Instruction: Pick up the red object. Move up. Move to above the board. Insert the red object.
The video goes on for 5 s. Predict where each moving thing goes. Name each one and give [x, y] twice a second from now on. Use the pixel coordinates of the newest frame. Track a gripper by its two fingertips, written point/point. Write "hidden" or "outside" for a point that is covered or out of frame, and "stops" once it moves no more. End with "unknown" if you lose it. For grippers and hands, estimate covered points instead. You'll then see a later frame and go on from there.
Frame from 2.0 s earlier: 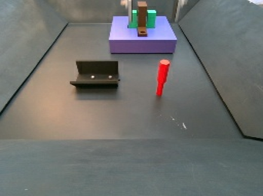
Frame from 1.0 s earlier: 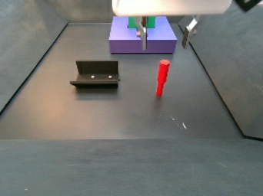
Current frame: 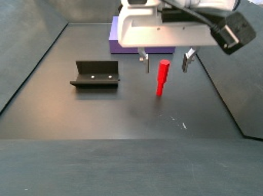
red peg: [162, 77] [162, 77] [166, 77] [165, 78] [164, 75] [163, 73] [171, 39] [179, 5] hidden hidden hidden
gripper: [147, 70]/[182, 70] [148, 75]/[181, 74] [157, 75]/[172, 74] [156, 76]/[171, 76] [157, 76]/[173, 76] [154, 71]/[170, 71] [156, 47]/[174, 47] outside outside outside outside

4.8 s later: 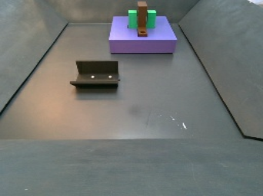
red peg: hidden hidden [144, 4] [143, 12] [143, 15] [141, 15] [141, 15] [141, 15] [141, 14] [141, 15] [141, 17]
gripper: outside outside outside [136, 9]/[148, 10] [136, 12]/[147, 12] [134, 11]/[145, 12] [134, 11]/[145, 12] [134, 11]/[145, 12] [134, 10]/[145, 11] [134, 11]/[145, 12] [134, 13]/[145, 14]

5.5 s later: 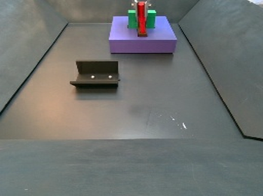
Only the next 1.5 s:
red peg: [142, 18] [142, 19] [142, 20] [142, 24]
gripper: [135, 15]/[146, 15] [135, 15]/[146, 16] [136, 16]/[147, 17] [136, 21]/[146, 23]

